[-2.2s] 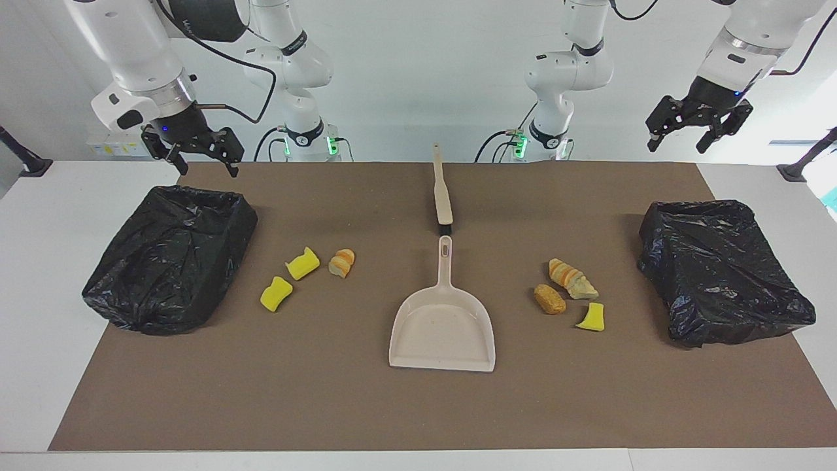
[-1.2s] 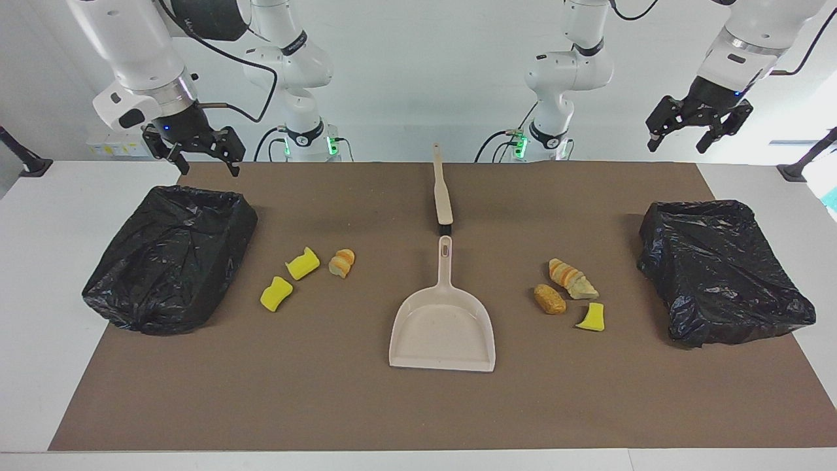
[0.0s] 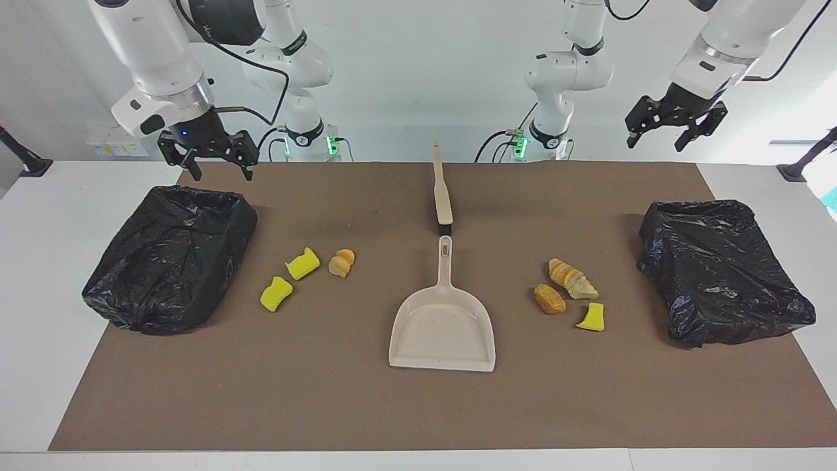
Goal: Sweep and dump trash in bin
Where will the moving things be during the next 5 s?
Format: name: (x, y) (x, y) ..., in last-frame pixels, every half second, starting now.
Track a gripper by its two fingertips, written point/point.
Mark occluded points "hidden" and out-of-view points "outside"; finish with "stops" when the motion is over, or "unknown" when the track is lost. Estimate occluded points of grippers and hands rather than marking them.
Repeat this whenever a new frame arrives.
beige dustpan: (442, 322) (442, 322) (442, 322) (442, 322) (442, 322) (442, 322) (442, 322) (442, 322) (441, 322) (444, 317) (428, 296)
beige hand brush: (442, 196) (442, 196) (442, 196) (442, 196) (442, 196) (442, 195) (457, 179) (489, 166) (527, 172) (583, 206) (623, 267)
robot's left gripper: (627, 146)/(671, 149) (522, 164)/(561, 164) (447, 175)/(480, 173) (427, 178)/(457, 177) (425, 173)/(448, 173) (437, 167)/(445, 167) (453, 147)/(462, 147) (494, 130)/(503, 130) (542, 147)/(552, 147) (592, 189)/(603, 188) (618, 238)/(629, 238)
robot's right gripper: (202, 178)/(249, 178) (258, 211)/(303, 209) (318, 231)/(360, 228) (356, 250)/(396, 248) (394, 259)/(432, 261) (419, 267)/(454, 268) (428, 265)/(456, 266) (433, 266)/(454, 267) (438, 264)/(450, 265) (415, 253)/(427, 250) (368, 252)/(377, 244)

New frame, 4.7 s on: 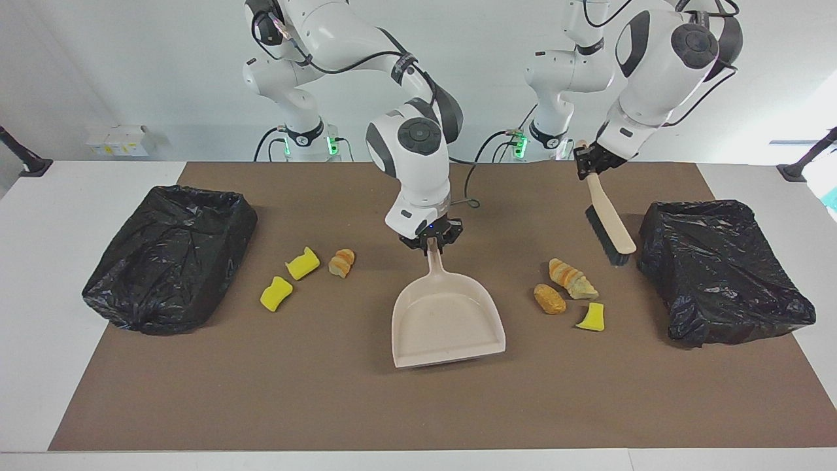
beige dustpan: (446, 314) (420, 288) (420, 280) (424, 280) (423, 279) (424, 279) (424, 278) (423, 270) (421, 262) (419, 261) (414, 262)
beige hand brush: (605, 221) (630, 286) (619, 293) (593, 279) (564, 273) (478, 251) (467, 242) (481, 224) (477, 215) (447, 217) (448, 213)
brown bread roll: (549, 300) (549, 300) (549, 300) (548, 299) (531, 296) (444, 283) (428, 281) (420, 273) (417, 266) (414, 265) (406, 267)
striped croissant piece: (562, 272) (562, 272) (562, 272) (560, 272) (541, 268) (460, 260) (444, 259) (433, 250) (427, 241) (411, 244) (405, 246)
pale bread chunk: (582, 287) (582, 287) (582, 287) (575, 285) (551, 276) (477, 236) (473, 235) (472, 235) (458, 240) (431, 248) (429, 251)
yellow sponge wedge: (591, 318) (591, 318) (591, 318) (581, 315) (551, 311) (461, 291) (449, 292) (444, 284) (443, 274) (437, 276) (431, 280)
robot's left gripper: (607, 207)/(618, 206) (616, 246)/(627, 246) (603, 252)/(613, 253) (574, 244)/(584, 244) (516, 231)/(525, 232) (458, 215)/(467, 216) (459, 202)/(468, 201) (466, 184)/(473, 179) (450, 185)/(457, 183) (434, 187)/(443, 188) (441, 178)/(450, 179)
robot's right gripper: (397, 252)/(409, 247) (364, 252)/(373, 243) (364, 262)/(369, 252) (366, 270)/(369, 260) (365, 274)/(367, 264) (366, 272)/(368, 262) (365, 273)/(366, 263) (365, 272)/(364, 261) (362, 269)/(361, 258) (362, 268)/(361, 258) (352, 269)/(351, 259)

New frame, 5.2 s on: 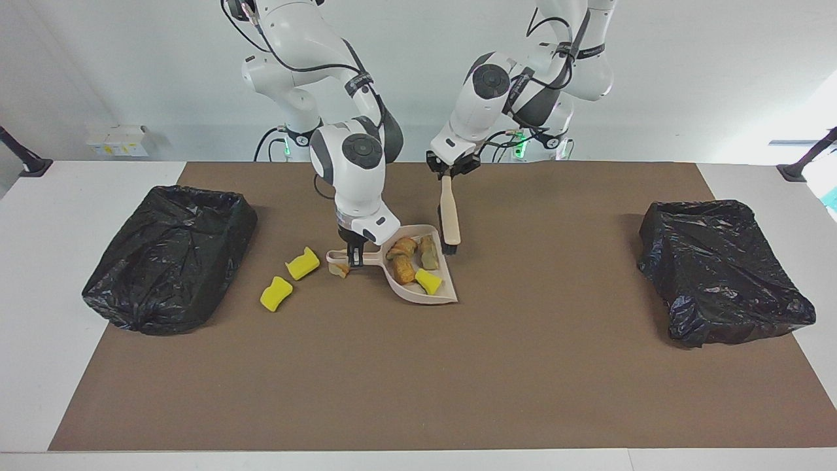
beige dustpan: (412, 263) (386, 260) (313, 271) (196, 260) (154, 239) (131, 242) (132, 234) (132, 234) (116, 227) (127, 223) (190, 230)
beige hand brush: (449, 212) (466, 200) (447, 205) stops
brown bread roll: (403, 268) (377, 266) (303, 272) (184, 258) (137, 235) (118, 235) (119, 228) (138, 235) (181, 264) (191, 273) (191, 273)
striped croissant piece: (403, 247) (378, 243) (315, 250) (207, 236) (164, 216) (148, 220) (148, 212) (157, 213) (183, 234) (191, 242) (191, 242)
pale bread chunk: (428, 253) (403, 247) (338, 258) (226, 246) (182, 228) (161, 237) (163, 229) (178, 230) (199, 249) stops
yellow sponge wedge: (428, 281) (403, 281) (325, 293) (197, 281) (148, 260) (122, 263) (127, 255) (149, 260) (165, 278) stops
robot's left gripper: (458, 170)/(467, 170) (438, 172)/(447, 171) (436, 177)/(444, 177) (432, 178)/(440, 178) (431, 180)/(440, 180) (424, 181)/(452, 180) (450, 200)/(482, 196) (512, 201)/(547, 198) (566, 203)/(602, 203) (607, 187)/(646, 188) (634, 162)/(677, 166)
robot's right gripper: (342, 267)/(342, 257) (301, 263)/(303, 252) (211, 260)/(218, 249) (121, 241)/(130, 230) (75, 208)/(86, 198) (72, 194)/(85, 186) (62, 186)/(74, 177) (49, 180)/(63, 171) (30, 168)/(45, 159) (36, 158)/(52, 150) (121, 179)/(134, 171)

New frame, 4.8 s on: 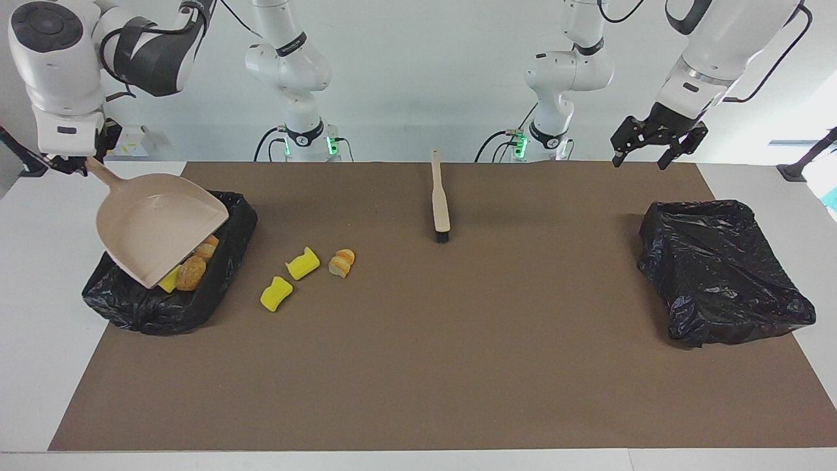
beige dustpan: (156, 224) (237, 240) (302, 264) (364, 288) (396, 303) (439, 329) stops
robot's left gripper: (618, 166)/(660, 167) (650, 160)/(693, 163) (650, 155)/(695, 157) (640, 155)/(685, 157) (642, 150)/(685, 152) (640, 151)/(684, 153) (639, 151)/(682, 153) (637, 151)/(681, 153) (636, 151)/(680, 153) (626, 158)/(670, 160) (590, 195)/(634, 196)
robot's right gripper: (79, 171)/(93, 163) (179, 185)/(193, 178) (272, 198)/(285, 194) (356, 222)/(369, 221) (415, 251)/(427, 251) (435, 271)/(448, 272) (426, 263)/(461, 264) (425, 217)/(462, 216) (415, 194)/(450, 193) (417, 178)/(448, 176) (422, 178)/(448, 177)

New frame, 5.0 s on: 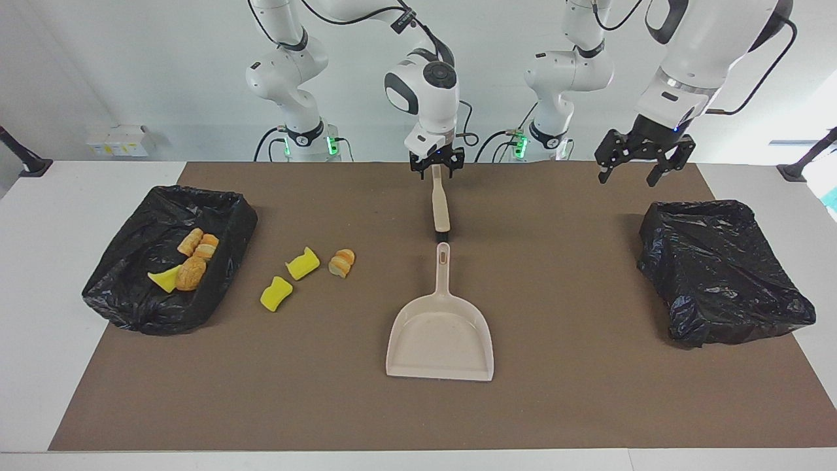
beige dustpan: (439, 331) (439, 331) (439, 331) (439, 331) (439, 331) (439, 331) (439, 328) (446, 314) (478, 277) (482, 268) (461, 263)
beige hand brush: (441, 204) (441, 204) (439, 204) (423, 203) (368, 223) (305, 246) (257, 272) (258, 275) (284, 270) (281, 265) (281, 253)
yellow sponge piece: (276, 293) (276, 293) (276, 293) (276, 293) (276, 293) (276, 293) (276, 293) (280, 291) (303, 283) (302, 280) (301, 275)
yellow sponge piece: (302, 264) (302, 264) (302, 264) (302, 264) (302, 264) (302, 264) (302, 264) (302, 264) (312, 255) (314, 254) (320, 251)
robot's left gripper: (589, 195)/(632, 196) (532, 225)/(574, 226) (469, 257)/(509, 258) (431, 263)/(470, 265) (423, 276)/(459, 278) (438, 281)/(451, 282) (451, 270)/(464, 273) (497, 246)/(508, 254) (530, 242)/(536, 252) (509, 240)/(514, 250) (500, 237)/(505, 246)
robot's right gripper: (422, 178)/(448, 177) (430, 172)/(449, 172) (433, 171)/(441, 171) (399, 165)/(409, 165) (337, 185)/(347, 185) (265, 220)/(275, 221) (255, 234)/(265, 235) (279, 231)/(289, 231) (290, 228)/(300, 229) (271, 214)/(280, 214) (287, 209)/(296, 209)

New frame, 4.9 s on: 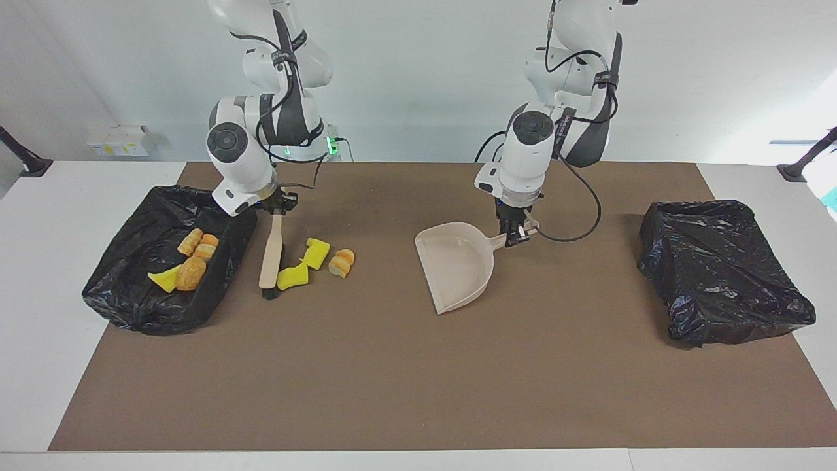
beige hand brush: (272, 254) (305, 252) (350, 253) (399, 251) (420, 249) (399, 241) (396, 238) (343, 246) (344, 243) (385, 240) (384, 242)
yellow sponge piece: (293, 276) (322, 271) (365, 271) (419, 273) (442, 273) (448, 275) (449, 275) (440, 266) (439, 266) (450, 270) (462, 278)
yellow sponge piece: (315, 253) (333, 245) (370, 244) (410, 241) (425, 237) (412, 239) (389, 252) (388, 253) (388, 253) (418, 250) (435, 256)
small croissant piece: (341, 263) (353, 258) (387, 259) (437, 254) (459, 249) (456, 250) (456, 250) (453, 243) (452, 243) (454, 245) (459, 251)
robot's right gripper: (282, 210)/(291, 210) (315, 209)/(324, 210) (357, 215)/(366, 216) (411, 212)/(420, 213) (425, 207)/(434, 206) (392, 197)/(401, 197) (392, 196)/(402, 195) (347, 206)/(356, 206) (358, 207)/(367, 206) (401, 200)/(409, 198) (369, 206)/(378, 205)

